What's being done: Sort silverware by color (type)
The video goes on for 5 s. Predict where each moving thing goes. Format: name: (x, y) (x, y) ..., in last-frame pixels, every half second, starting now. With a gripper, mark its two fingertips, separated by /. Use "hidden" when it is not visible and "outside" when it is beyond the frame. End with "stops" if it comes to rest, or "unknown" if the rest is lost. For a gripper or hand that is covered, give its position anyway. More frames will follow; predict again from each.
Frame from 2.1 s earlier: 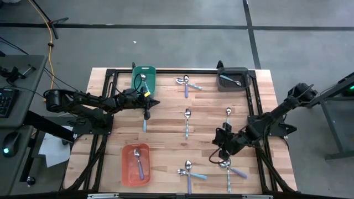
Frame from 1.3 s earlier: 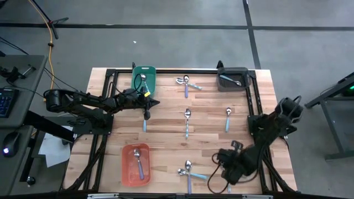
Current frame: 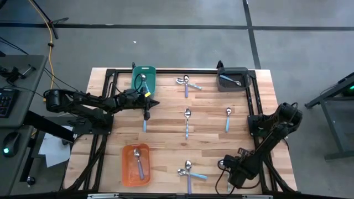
purple-handled spoon: (232, 169) (232, 168) (229, 162) (208, 149) (186, 129) (175, 102) (167, 97) (166, 98) stops
robot's left gripper: (159, 103)/(159, 103) (159, 103)/(159, 103) (159, 103)/(159, 103) (159, 103)/(159, 103) (158, 101)/(158, 101) (150, 100)/(150, 100) (150, 98)/(151, 102) (151, 97)/(152, 105) (159, 101)/(158, 110) (162, 100)/(162, 106) (162, 102)/(162, 104)
robot's right gripper: (233, 168)/(235, 165) (234, 165)/(234, 164) (235, 162)/(235, 162) (206, 147)/(206, 146) (183, 129)/(183, 129) (171, 102)/(171, 101) (159, 99)/(159, 98) (158, 100)/(158, 99) stops

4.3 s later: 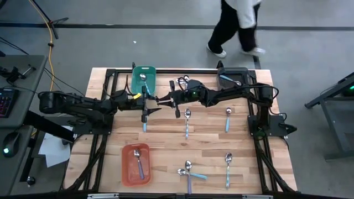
purple-handled spoon: (166, 100) (166, 100) (163, 96) (149, 81) (145, 80) (145, 81) (144, 82) (144, 82) (144, 82) (144, 82) hidden
robot's left gripper: (162, 100)/(162, 108) (162, 102)/(162, 104) (161, 97)/(161, 99) (149, 83)/(150, 84) (143, 84)/(144, 85) (141, 86)/(144, 88) (143, 83)/(145, 85) (144, 79)/(147, 81) (139, 83)/(143, 85) stops
robot's right gripper: (158, 102)/(157, 102) (158, 102)/(158, 102) (161, 99)/(161, 94) (182, 85)/(182, 85) (189, 89)/(189, 88) (189, 89)/(189, 89) (190, 90)/(190, 90) (188, 84)/(188, 84) (190, 76)/(190, 76) stops

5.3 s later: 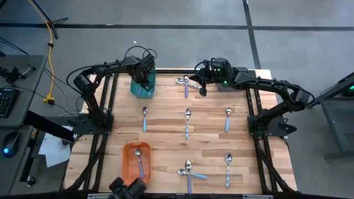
purple-handled spoon: hidden hidden hidden hidden hidden hidden (144, 73) (144, 104) (138, 141) hidden hidden
robot's left gripper: (140, 83)/(143, 85) (140, 86)/(143, 89) (140, 84)/(143, 87) (139, 84)/(142, 87) (139, 85)/(140, 86) (139, 81)/(139, 82) (140, 78)/(140, 78) (141, 110)/(141, 110) (135, 145)/(136, 145) (135, 159)/(136, 159) (134, 161)/(136, 164)

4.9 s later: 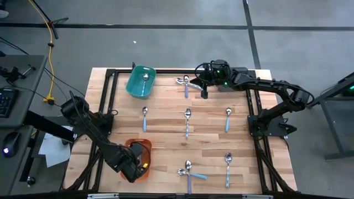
robot's left gripper: (134, 161)/(135, 162) (141, 147)/(141, 148) (141, 109)/(141, 109) (143, 96)/(143, 96) (147, 94)/(147, 94) (148, 96)/(148, 96) (160, 101)/(160, 101) (166, 107)/(166, 107) (167, 106)/(167, 106) (166, 106)/(166, 106) (167, 104)/(167, 104)
robot's right gripper: (190, 82)/(190, 82) (190, 82)/(190, 82) (192, 81)/(192, 81) (192, 81)/(192, 81) (192, 80)/(192, 80) (192, 80)/(192, 80) (190, 86)/(190, 86) (192, 89)/(192, 89) (192, 91)/(192, 91) (193, 95)/(193, 94) (189, 95)/(190, 93)

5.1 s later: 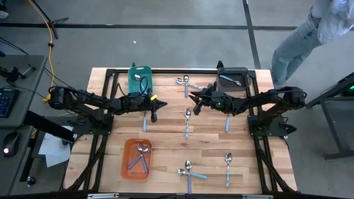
teal-handled spoon: (189, 84) (189, 84) (189, 84) (189, 84) (189, 84) (189, 84) (189, 84) (189, 84) (190, 83) (182, 86) (174, 91)
robot's left gripper: (167, 104)/(167, 104) (163, 106)/(163, 106) (163, 106)/(163, 106) (163, 106)/(163, 106) (163, 104)/(163, 104) (161, 100)/(161, 100) (161, 101)/(161, 101) (161, 101)/(161, 101) (161, 101)/(161, 101) (161, 101)/(161, 101) (162, 103)/(163, 104)
robot's right gripper: (188, 95)/(190, 93) (187, 96)/(188, 94) (189, 90)/(191, 88) (191, 85)/(194, 81) (191, 82)/(194, 77) (189, 87)/(191, 82) (191, 89)/(194, 84) (193, 88)/(194, 86) (192, 86)/(193, 86) (187, 81)/(187, 81) (175, 96)/(175, 95)

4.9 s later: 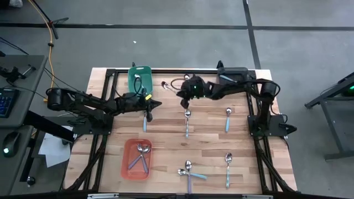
teal-handled spoon: (174, 90) (174, 95) (173, 106) hidden hidden hidden hidden hidden (137, 88) stops
robot's left gripper: (162, 103)/(162, 103) (164, 103)/(165, 107) (170, 99)/(171, 105) (171, 102)/(171, 104) (168, 96)/(168, 97) (147, 78)/(147, 78) (142, 77)/(142, 77) (138, 80)/(139, 81) (142, 75)/(142, 75) (151, 82)/(151, 83) (154, 93)/(154, 93)
robot's right gripper: (176, 94)/(177, 94) (175, 98)/(176, 98) (173, 107)/(173, 107) (172, 108)/(172, 107) (174, 107)/(175, 103) (183, 99)/(183, 99) (183, 101)/(184, 100) (183, 101)/(184, 100) (187, 100)/(187, 100) (197, 107)/(197, 107) (217, 119)/(218, 117)

